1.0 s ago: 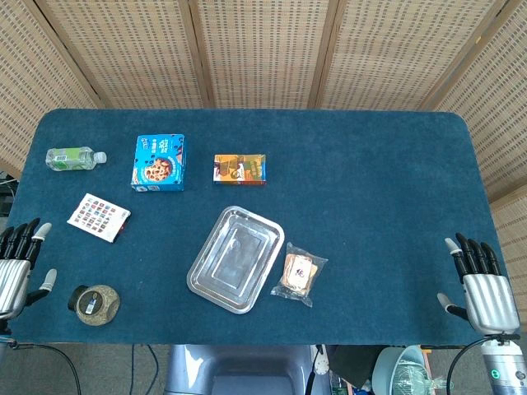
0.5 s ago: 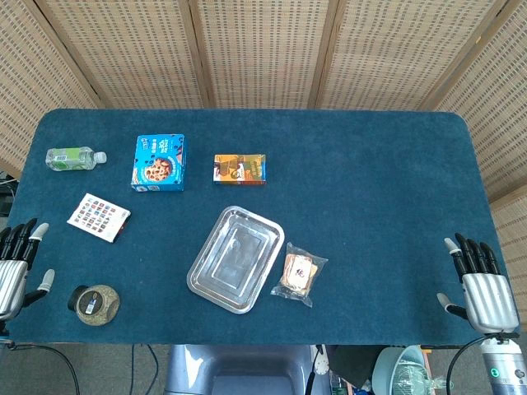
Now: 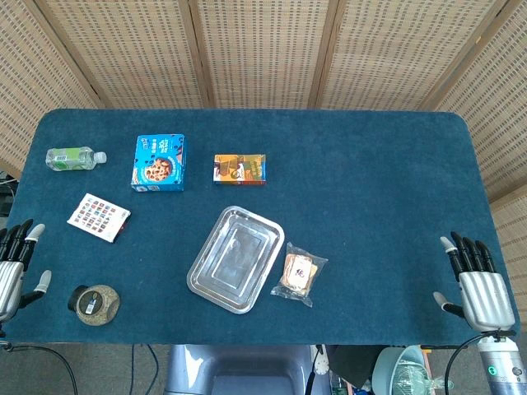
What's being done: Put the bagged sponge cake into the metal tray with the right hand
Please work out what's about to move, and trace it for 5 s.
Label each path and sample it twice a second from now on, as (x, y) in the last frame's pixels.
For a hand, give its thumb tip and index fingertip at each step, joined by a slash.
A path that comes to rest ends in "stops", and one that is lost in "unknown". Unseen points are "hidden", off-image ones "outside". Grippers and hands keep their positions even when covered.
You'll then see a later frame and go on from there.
bagged sponge cake: (299, 274) (299, 274) (299, 274) (299, 274) (299, 274) (299, 274) (299, 274) (299, 274) (302, 278) (306, 285) (302, 283)
right robot hand: (436, 294)/(442, 238) (407, 304)/(400, 249) (372, 313)/(348, 263) (344, 315)/(312, 269) (328, 316)/(291, 274) (314, 314)/(276, 276) (306, 308)/(269, 271) (304, 303)/(270, 267) (309, 303)/(277, 270) (312, 304)/(285, 277) (306, 301)/(279, 276)

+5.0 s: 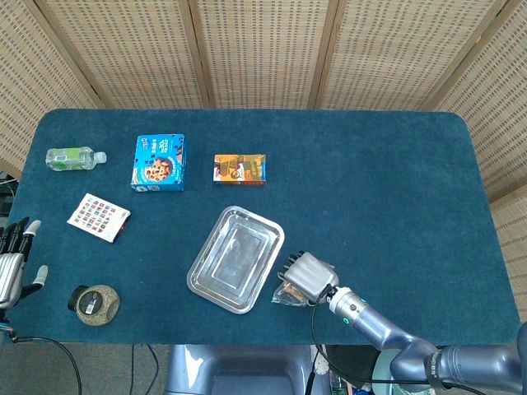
bagged sponge cake: (302, 283) (279, 281) (268, 272) (255, 264) (238, 257) (236, 256) (240, 254) stops
left robot hand: (44, 267)/(39, 221) (44, 267)/(37, 221) (42, 266)/(35, 221) (41, 266)/(33, 220) (37, 266)/(30, 220) (35, 265)/(27, 220) (34, 264)/(25, 219) (36, 266)/(28, 220) (40, 267)/(33, 221) (44, 268)/(38, 222) (45, 269)/(40, 223)
right robot hand: (306, 301)/(279, 276) (282, 298)/(256, 273) (271, 288)/(246, 263) (256, 280)/(232, 255) (240, 272)/(217, 246) (236, 269)/(214, 241) (236, 262)/(221, 223) (262, 254)/(248, 211) (318, 257)/(294, 204) (370, 273)/(354, 215) (414, 286)/(406, 227)

